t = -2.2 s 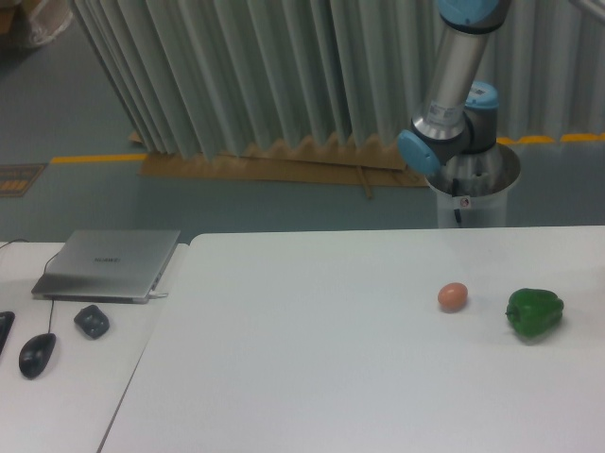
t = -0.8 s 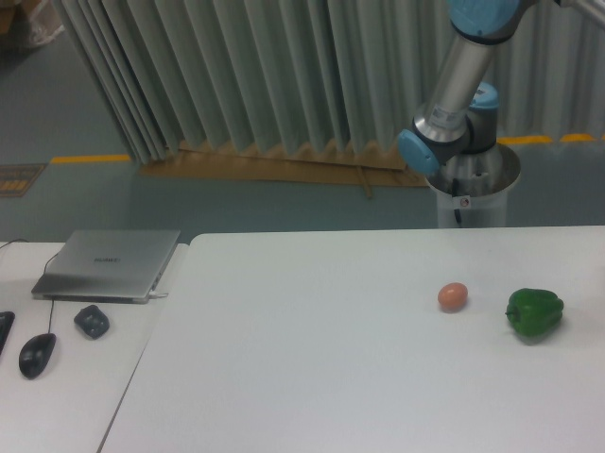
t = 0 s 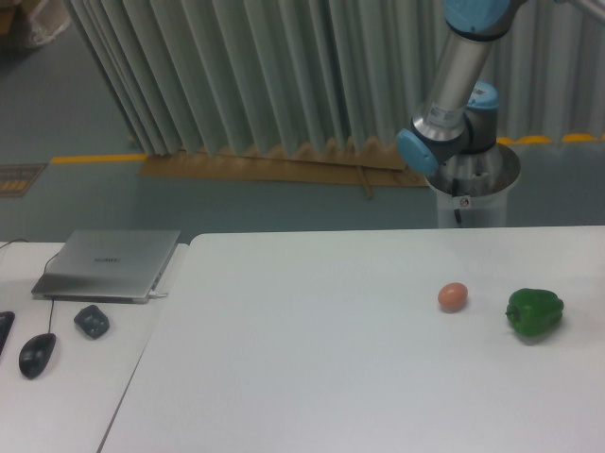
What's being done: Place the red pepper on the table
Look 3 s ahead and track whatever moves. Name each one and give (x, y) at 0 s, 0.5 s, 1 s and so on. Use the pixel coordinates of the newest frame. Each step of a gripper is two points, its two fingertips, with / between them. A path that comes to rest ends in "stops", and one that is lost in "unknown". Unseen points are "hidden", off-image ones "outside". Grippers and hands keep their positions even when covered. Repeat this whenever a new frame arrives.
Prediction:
red bell pepper: hidden hidden hidden (576, 317) (579, 349) (580, 361) (581, 368)
gripper: outside outside outside (575, 322)/(567, 313) (585, 354)/(577, 345) (590, 375)/(581, 367) (603, 388)/(566, 346)

